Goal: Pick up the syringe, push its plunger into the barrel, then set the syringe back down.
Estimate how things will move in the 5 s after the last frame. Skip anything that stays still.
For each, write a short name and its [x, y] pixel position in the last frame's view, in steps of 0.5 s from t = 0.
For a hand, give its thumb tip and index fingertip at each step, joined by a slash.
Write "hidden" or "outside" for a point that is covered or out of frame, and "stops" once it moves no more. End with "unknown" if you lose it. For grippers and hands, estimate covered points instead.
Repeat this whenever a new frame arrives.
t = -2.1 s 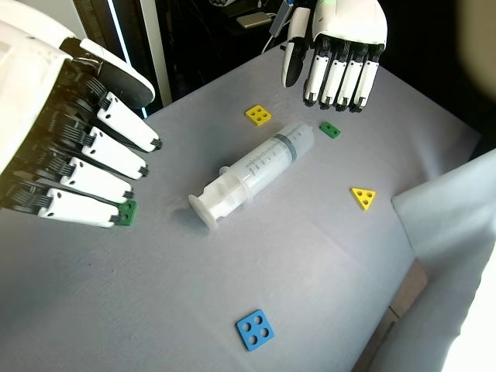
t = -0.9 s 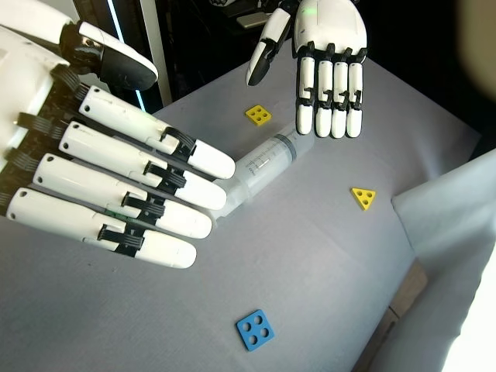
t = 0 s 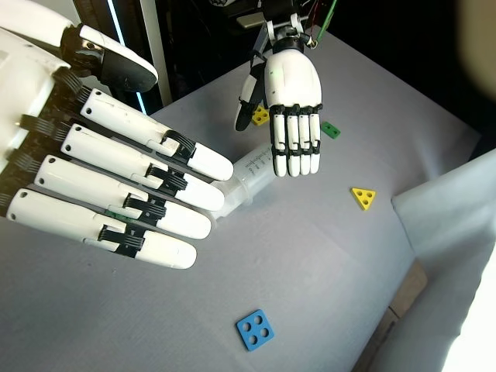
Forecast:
large translucent plastic syringe: [255, 172] [255, 172] [255, 172] [255, 172] [249, 161] [253, 155] [266, 149] [276, 141] [272, 134] [277, 132] [282, 130]
left robot hand: [154, 81]/[231, 171] [155, 81]/[231, 171] [156, 81]/[232, 172] [151, 108]/[216, 216] [143, 139]/[190, 267] [143, 150]/[179, 281] [135, 155]/[168, 283] [127, 160]/[163, 271] [147, 157]/[181, 242] [182, 129]/[207, 214] [217, 101]/[233, 186]
right robot hand: [239, 129]/[281, 175] [240, 146]/[275, 193] [239, 152]/[272, 201] [240, 153]/[275, 200] [243, 148]/[268, 183] [249, 141]/[273, 177] [262, 131]/[292, 170] [271, 118]/[307, 157] [266, 108]/[301, 151] [270, 106]/[304, 149] [273, 105]/[307, 148]

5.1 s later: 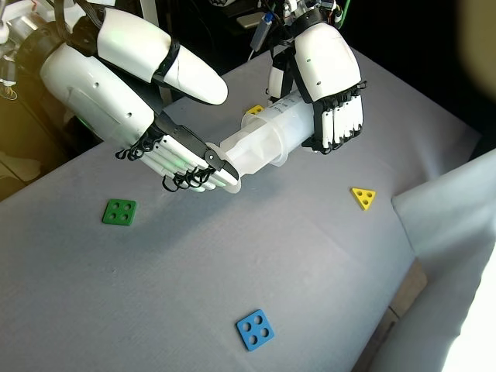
large translucent plastic syringe: [283, 129] [296, 123] [311, 118] [322, 114] [304, 118] [286, 122] [275, 129] [257, 136] [257, 139] [258, 142] [256, 160]
left robot hand: [224, 95]/[238, 181] [256, 89]/[262, 170] [291, 70]/[295, 151] [309, 63]/[312, 145] [278, 60]/[288, 146] [224, 62]/[247, 158] [182, 107]/[218, 199] [164, 111]/[225, 173] [165, 114]/[223, 166] [166, 116]/[221, 159] [167, 115]/[221, 155]
right robot hand: [274, 105]/[308, 147] [282, 103]/[318, 143] [285, 104]/[321, 143] [294, 102]/[331, 139] [277, 105]/[313, 146] [266, 105]/[298, 149] [259, 113]/[286, 156] [243, 123]/[260, 165] [244, 126]/[260, 167] [244, 129]/[261, 169] [234, 142]/[267, 185]

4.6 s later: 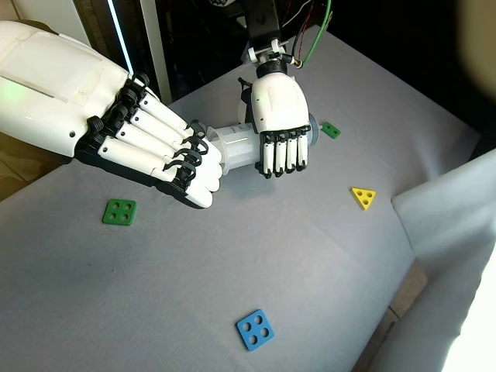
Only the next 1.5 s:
large translucent plastic syringe: [258, 143] [256, 164] [254, 168] [253, 168]
right robot hand: [244, 129]/[261, 169] [231, 145]/[269, 190] [200, 132]/[266, 198] [204, 111]/[272, 186]

